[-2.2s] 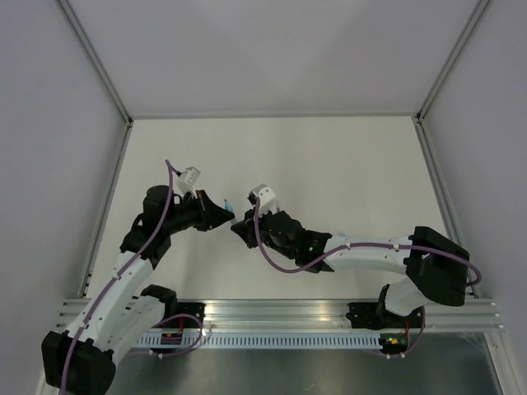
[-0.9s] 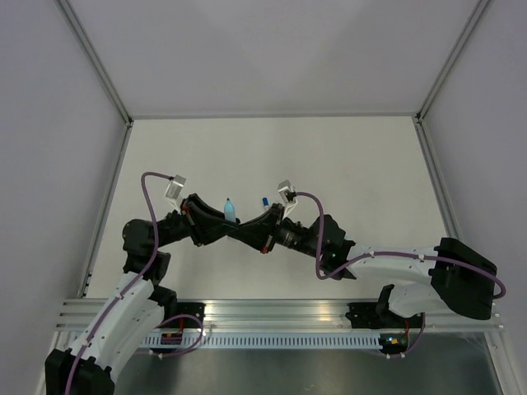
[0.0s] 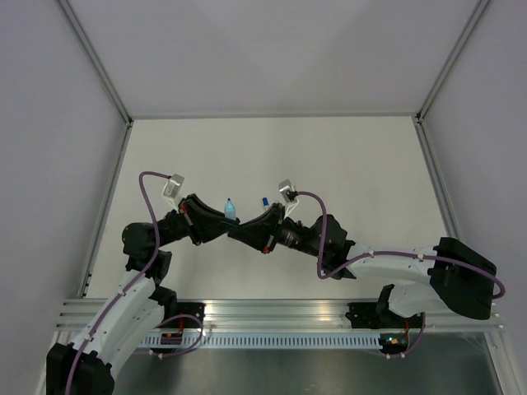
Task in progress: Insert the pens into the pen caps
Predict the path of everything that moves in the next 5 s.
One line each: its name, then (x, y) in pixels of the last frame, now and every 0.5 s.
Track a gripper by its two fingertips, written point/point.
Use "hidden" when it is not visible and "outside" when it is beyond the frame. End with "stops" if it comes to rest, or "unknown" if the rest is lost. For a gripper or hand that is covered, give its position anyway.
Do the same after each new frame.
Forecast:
light blue highlighter pen: (231, 216) (232, 215) (241, 225) (246, 230) (244, 229) (244, 230) (245, 230) (248, 232) (254, 235) (254, 234) (249, 231)
light blue pen cap: hidden hidden hidden hidden hidden hidden (331, 234) (319, 226) (286, 208) (259, 204) (251, 213)
robot's left gripper: (239, 220)/(239, 221) (239, 217)/(239, 219) (249, 232)/(249, 233) (249, 234)/(250, 235) (247, 235)/(249, 235) (247, 236)/(249, 236) (247, 235)/(248, 235) (254, 238)/(255, 239) (258, 240)/(259, 241) (259, 238)/(260, 239) (256, 234)/(257, 235)
robot's right gripper: (230, 231)/(230, 231) (243, 243)/(255, 231) (315, 218)/(334, 225) (335, 231)/(348, 242) (338, 232)/(350, 243) (334, 229)/(342, 237) (334, 227)/(338, 230) (327, 224)/(332, 226) (286, 200)/(291, 201) (257, 193)/(261, 192) (250, 199)/(255, 199)

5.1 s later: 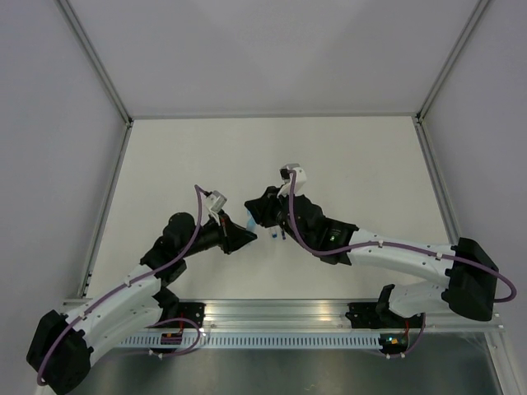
light blue highlighter pen: (249, 230) (242, 231) (241, 231) (246, 236) (248, 242) (250, 247) (250, 251) stops
light blue pen cap: (250, 214) (244, 219) (243, 218) (246, 224) (250, 230) hidden hidden hidden hidden hidden hidden
robot's left gripper: (255, 233)/(256, 234) (248, 234)/(249, 235) (246, 235)/(247, 236) (251, 238)/(252, 239) (255, 250)/(255, 252) (255, 252)/(255, 254) (256, 258)/(256, 259) (256, 257)/(257, 259) (255, 256)/(255, 257) (254, 258)/(255, 260) (252, 254)/(253, 256)
robot's right gripper: (248, 202)/(253, 201) (243, 210)/(248, 209) (239, 216)/(247, 215) (242, 210)/(266, 203) (237, 209)/(248, 200) (234, 227)/(236, 225) (232, 233)/(234, 231) (233, 233)/(235, 230) (237, 233)/(239, 231) (238, 239)/(240, 237) (241, 239)/(244, 235)

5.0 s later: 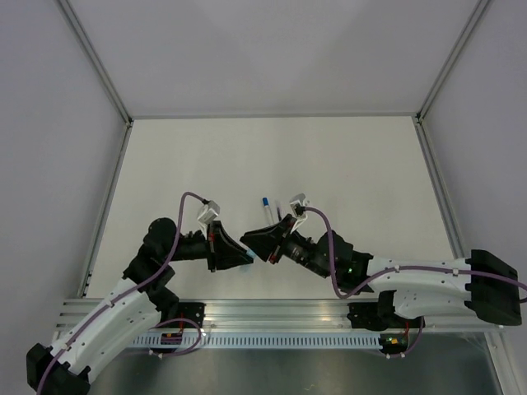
light blue highlighter pen: (249, 255) (242, 233) (232, 230) (228, 236) (227, 238) (224, 242) (222, 247) (221, 249) (214, 249) (213, 241) (227, 225)
light blue pen cap: hidden (244, 220) (230, 216) (224, 222) (224, 225) (221, 229) (217, 234) (215, 236) (205, 238) (205, 228) (221, 211)
robot's left gripper: (252, 254)/(253, 256) (246, 231)/(246, 233) (237, 227)/(237, 229) (233, 232)/(233, 234) (232, 235)/(232, 237) (234, 225)/(233, 247) (231, 216)/(232, 238) (233, 230)/(232, 233) (220, 230)/(219, 234) (218, 222)/(218, 226) (233, 224)/(232, 238)
robot's right gripper: (241, 239)/(244, 235) (249, 234)/(262, 217) (238, 263)/(247, 244) (223, 262)/(230, 245) (220, 251)/(220, 251) (219, 256)/(220, 255) (217, 264)/(218, 262) (219, 266)/(220, 264) (217, 264)/(217, 262) (214, 258)/(214, 255) (221, 241)/(221, 239)

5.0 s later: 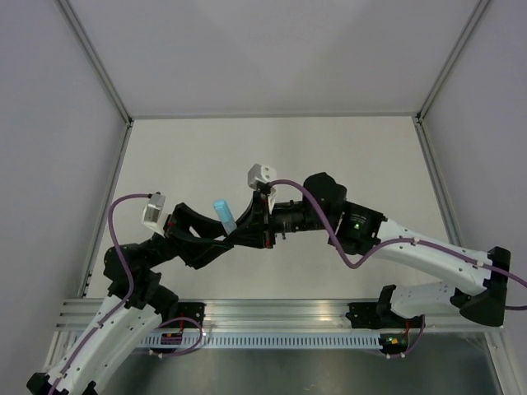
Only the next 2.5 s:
light blue highlighter pen: (228, 224) (264, 207) (298, 192) (297, 216) (286, 222) (286, 223)
light blue pen cap: (222, 210) (260, 194) (296, 181) (295, 206) (283, 211) (282, 211)
robot's left gripper: (235, 224)/(233, 240) (233, 218)/(238, 240) (229, 210)/(246, 218) (222, 220)/(243, 223) stops
robot's right gripper: (223, 238)/(224, 235) (263, 208)/(265, 206) (298, 207)/(300, 207) (295, 233)/(297, 233) (287, 229)/(297, 230) (294, 209)/(315, 207)

